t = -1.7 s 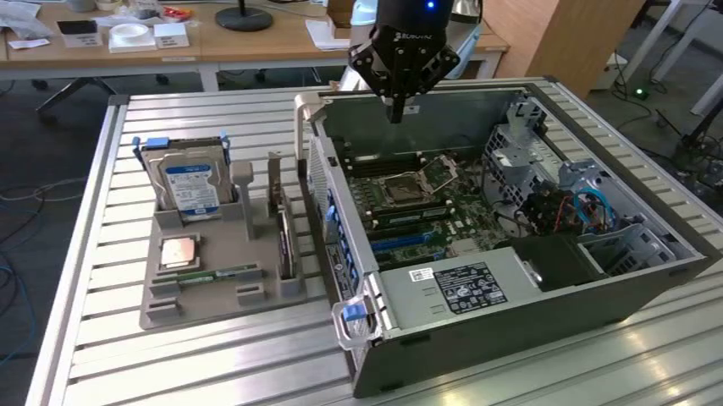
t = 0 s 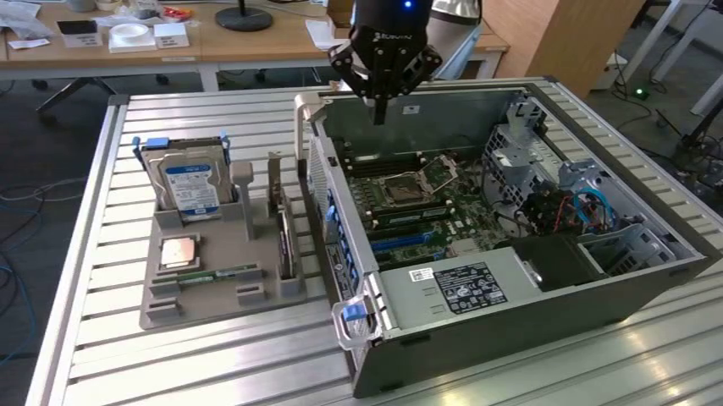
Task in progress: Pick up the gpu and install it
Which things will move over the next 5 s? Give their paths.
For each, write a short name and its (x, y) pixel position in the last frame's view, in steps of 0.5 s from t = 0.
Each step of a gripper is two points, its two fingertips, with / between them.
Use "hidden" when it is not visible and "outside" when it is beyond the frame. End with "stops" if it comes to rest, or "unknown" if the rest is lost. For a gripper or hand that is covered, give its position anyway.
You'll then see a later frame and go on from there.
black two-finger robot gripper: (376, 123)/(382, 124) (362, 124)/(368, 125) (348, 125)/(354, 126) (333, 127)/(339, 127) (318, 129)/(324, 129) (305, 130)/(311, 130) (295, 131)/(300, 131) (293, 131)/(299, 131) (288, 131)/(294, 131) (283, 133)/(289, 133) (278, 136)/(284, 136)

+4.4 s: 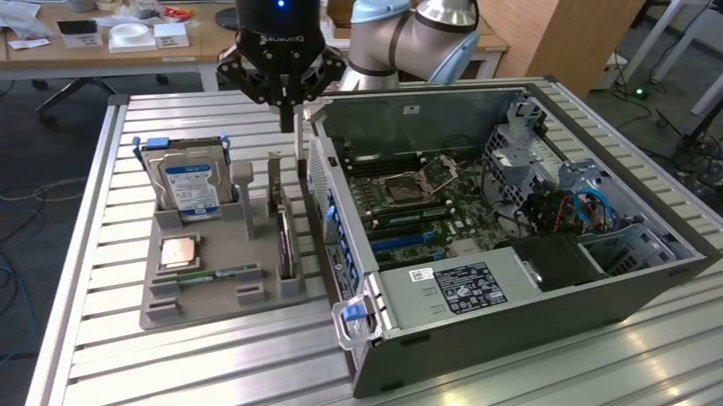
black two-finger robot gripper: (284, 132)/(290, 132) (279, 135)/(285, 135) (274, 139)/(280, 139) (269, 142)/(275, 142) (265, 145)/(272, 145) (264, 145)/(271, 145) (265, 149)/(271, 149) (265, 151)/(271, 151) (266, 155)/(272, 155) (267, 160)/(273, 160) (268, 168)/(275, 168)

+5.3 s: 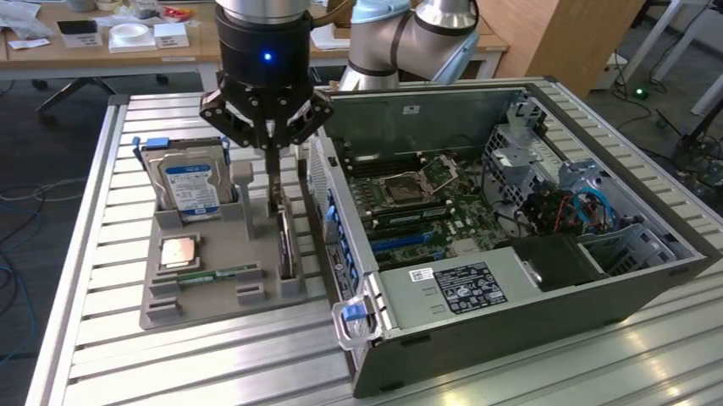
black two-finger robot gripper: (269, 173)/(276, 173) (270, 175)/(276, 175) (270, 176)/(277, 176) (270, 177)/(277, 177) (270, 178)/(277, 178) (270, 179)/(277, 179) (270, 179)/(277, 179) (268, 180)/(279, 179) (263, 180)/(284, 179) (260, 181)/(287, 179) (258, 183)/(289, 181)

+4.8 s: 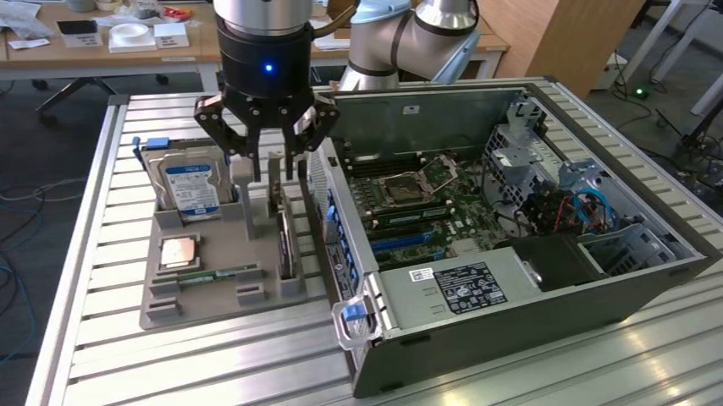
black two-finger robot gripper: (258, 182)/(289, 179) (258, 186)/(289, 184) (259, 192)/(289, 189) (260, 197)/(289, 195) (260, 201)/(290, 199) (260, 202)/(289, 200) (260, 203)/(288, 201) (260, 206)/(288, 203) (261, 209)/(288, 207) stops

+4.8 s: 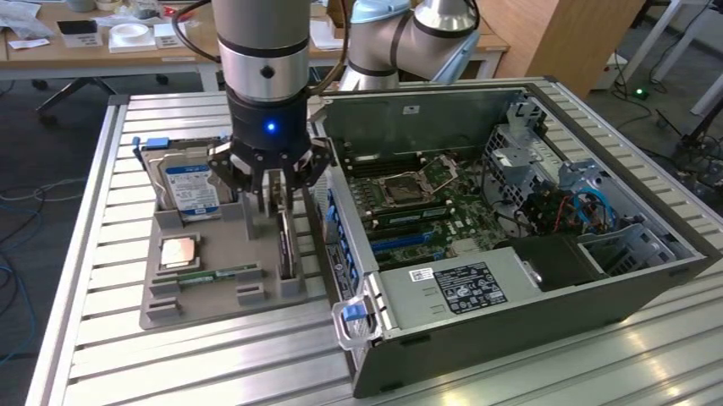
black two-finger robot gripper: (262, 212)/(289, 210) (263, 215)/(291, 213) (265, 217)/(292, 215) (265, 220)/(292, 216) (265, 221)/(293, 217) (265, 221)/(293, 218) (265, 221)/(293, 218) (266, 223)/(293, 220) (267, 226)/(294, 224) stops

